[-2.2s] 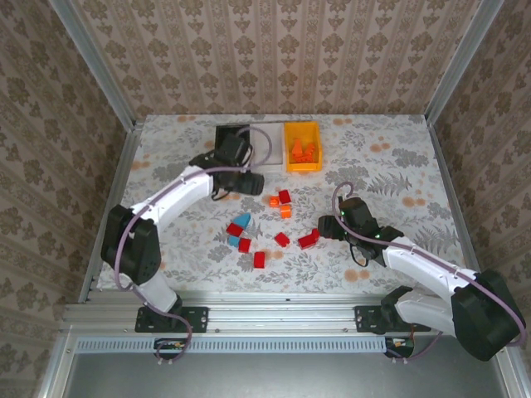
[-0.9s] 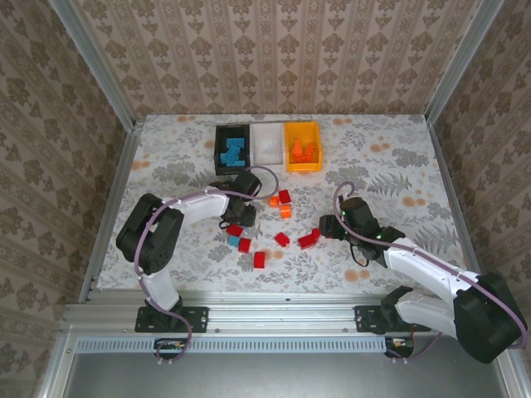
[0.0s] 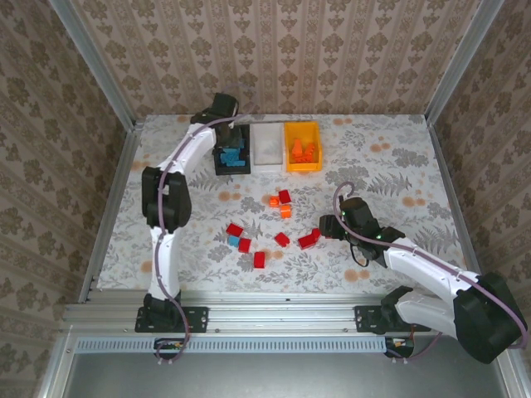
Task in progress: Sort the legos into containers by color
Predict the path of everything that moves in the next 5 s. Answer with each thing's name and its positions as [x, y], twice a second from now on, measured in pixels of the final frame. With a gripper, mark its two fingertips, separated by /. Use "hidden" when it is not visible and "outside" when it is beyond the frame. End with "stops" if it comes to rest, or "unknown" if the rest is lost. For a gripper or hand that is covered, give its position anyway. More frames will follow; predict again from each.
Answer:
robot's left gripper: [226, 142]/[235, 142] [224, 139]/[245, 140] [201, 146]/[231, 142] [197, 229]/[221, 220] [195, 233]/[219, 223] [193, 233]/[218, 223] [192, 233]/[216, 222] [194, 236]/[217, 225] [195, 236]/[218, 224] [199, 243]/[220, 231] [201, 245]/[222, 233]
robot's right gripper: [324, 221]/[344, 222] [324, 221]/[344, 222] [319, 226]/[342, 226] [328, 228]/[344, 229] [323, 231]/[341, 232] [322, 231]/[334, 231] [307, 204]/[316, 204] [265, 161]/[273, 160] [261, 153]/[273, 151] [264, 173]/[278, 170] [277, 195]/[291, 191]

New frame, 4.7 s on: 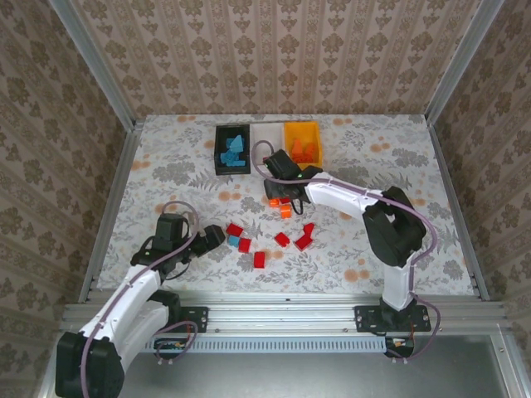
red lego brick: [285, 197] hidden hidden hidden hidden hidden [270, 157] [270, 157] [270, 157] hidden [270, 157]
robot's left gripper: [200, 247]/[221, 235] [200, 244]/[221, 232] [201, 245]/[222, 233] [200, 241]/[221, 228] [205, 238]/[222, 223] [208, 236]/[224, 221] [217, 246]/[234, 233] [222, 247]/[240, 237] [213, 250]/[232, 238] [206, 244]/[224, 229] [207, 243]/[225, 228]
robot's right gripper: [272, 187]/[288, 183] [280, 192]/[293, 190] [291, 196]/[301, 194] [282, 178]/[291, 176] [266, 153]/[275, 151] [260, 151]/[273, 148] [288, 209]/[309, 204] [302, 229]/[316, 227] [294, 207]/[303, 206] [263, 155]/[272, 154] [259, 142]/[275, 139]

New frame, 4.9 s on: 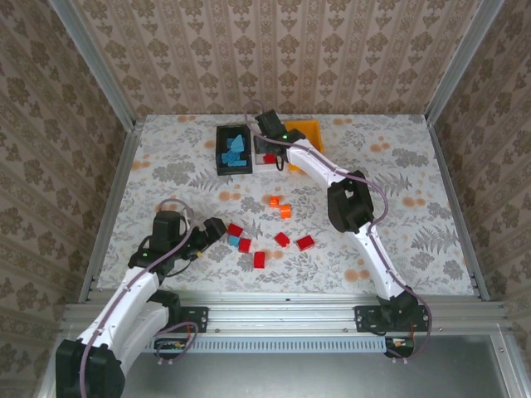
red lego brick: [305, 242] [305, 242] hidden hidden hidden hidden hidden hidden hidden hidden [270, 148]
robot's left gripper: [207, 243]/[225, 228] [207, 241]/[225, 227] [216, 253]/[233, 241] [213, 250]/[230, 239] [206, 252]/[224, 238] [211, 229]/[223, 213] [211, 228]/[223, 214] [212, 231]/[224, 217] [217, 234]/[233, 222] [199, 245]/[216, 231] [202, 255]/[216, 238]
robot's right gripper: [261, 144]/[275, 142] [260, 159]/[277, 154] [291, 236]/[314, 227] [298, 246]/[315, 239] [298, 222]/[311, 218] [274, 156]/[287, 153] [263, 148]/[274, 145] [262, 148]/[279, 142] [262, 149]/[281, 142] [242, 239]/[261, 225] [250, 259]/[270, 245]

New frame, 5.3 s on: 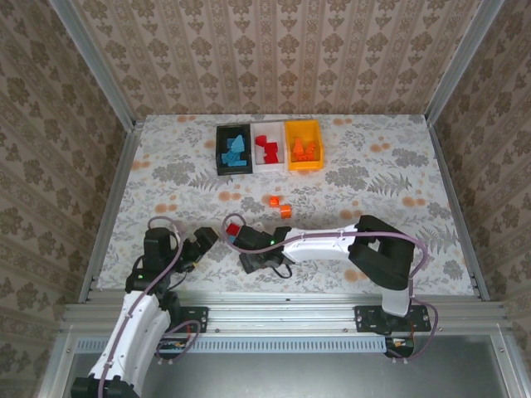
robot's left gripper: [203, 252]/[217, 235] [203, 253]/[217, 235] [213, 249]/[227, 234] [215, 247]/[231, 233] [215, 248]/[232, 234] [215, 244]/[233, 230] [215, 243]/[232, 230] [214, 246]/[232, 233] [214, 247]/[232, 233] [213, 243]/[231, 230] [212, 243]/[229, 231]
robot's right gripper: [250, 261]/[270, 252] [252, 255]/[260, 252] [263, 186]/[272, 184] [265, 141]/[273, 140] [263, 147]/[277, 144] [268, 148]/[284, 144] [275, 151]/[279, 150] [273, 158]/[278, 157] [268, 150]/[276, 148] [272, 204]/[292, 196] [274, 243]/[291, 233]

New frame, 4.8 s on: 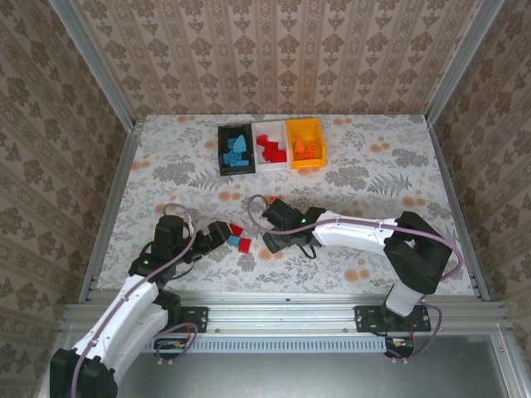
small blue lego: [233, 240] [233, 240] [233, 240] [233, 240] [233, 240] [233, 240] [233, 240] [235, 240] [232, 249] stops
red lego brick: [235, 230] [235, 230] [235, 230] [235, 230] [235, 230] hidden hidden hidden [254, 220] hidden hidden
robot's left gripper: [212, 242]/[230, 230] [211, 246]/[228, 233] [201, 238]/[219, 223] [204, 239]/[222, 224] [200, 238]/[218, 223] [189, 245]/[204, 226] [191, 246]/[205, 227] [190, 246]/[204, 227] [190, 247]/[204, 227] [191, 246]/[204, 227] [196, 240]/[209, 222]
robot's right gripper: [273, 239]/[292, 227] [278, 242]/[285, 238] [273, 177]/[280, 174] [265, 145]/[276, 141] [251, 167]/[267, 160] [225, 234]/[242, 221] [225, 228]/[239, 218] [228, 228]/[240, 219] [240, 217]/[248, 212] [247, 207]/[255, 202] [260, 182]/[267, 180]

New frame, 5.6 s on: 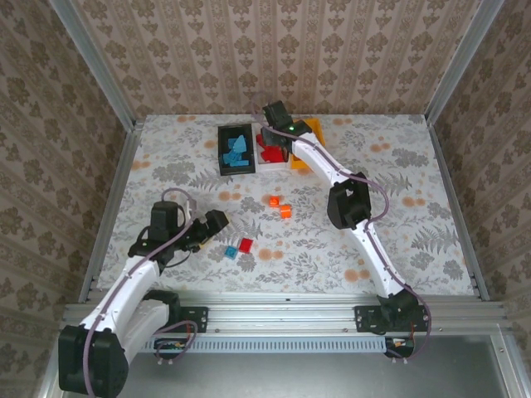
red lego brick: [246, 245] hidden hidden hidden hidden hidden hidden hidden hidden hidden [275, 151]
robot's left gripper: [212, 235]/[228, 221] [205, 230]/[223, 216] [195, 240]/[210, 223] [196, 244]/[211, 228] [197, 244]/[211, 227] [198, 244]/[212, 227] [200, 244]/[214, 227] [204, 247]/[220, 232] [206, 252]/[223, 236] [210, 252]/[227, 242] [214, 253]/[229, 243]
robot's right gripper: [268, 135]/[280, 133] [262, 156]/[280, 150] [241, 245]/[262, 234] [239, 241]/[260, 234] [256, 239]/[270, 235] [267, 246]/[285, 240] [274, 241]/[282, 238] [275, 153]/[283, 152] [263, 145]/[279, 142] [263, 146]/[281, 141] [296, 182]/[315, 179]

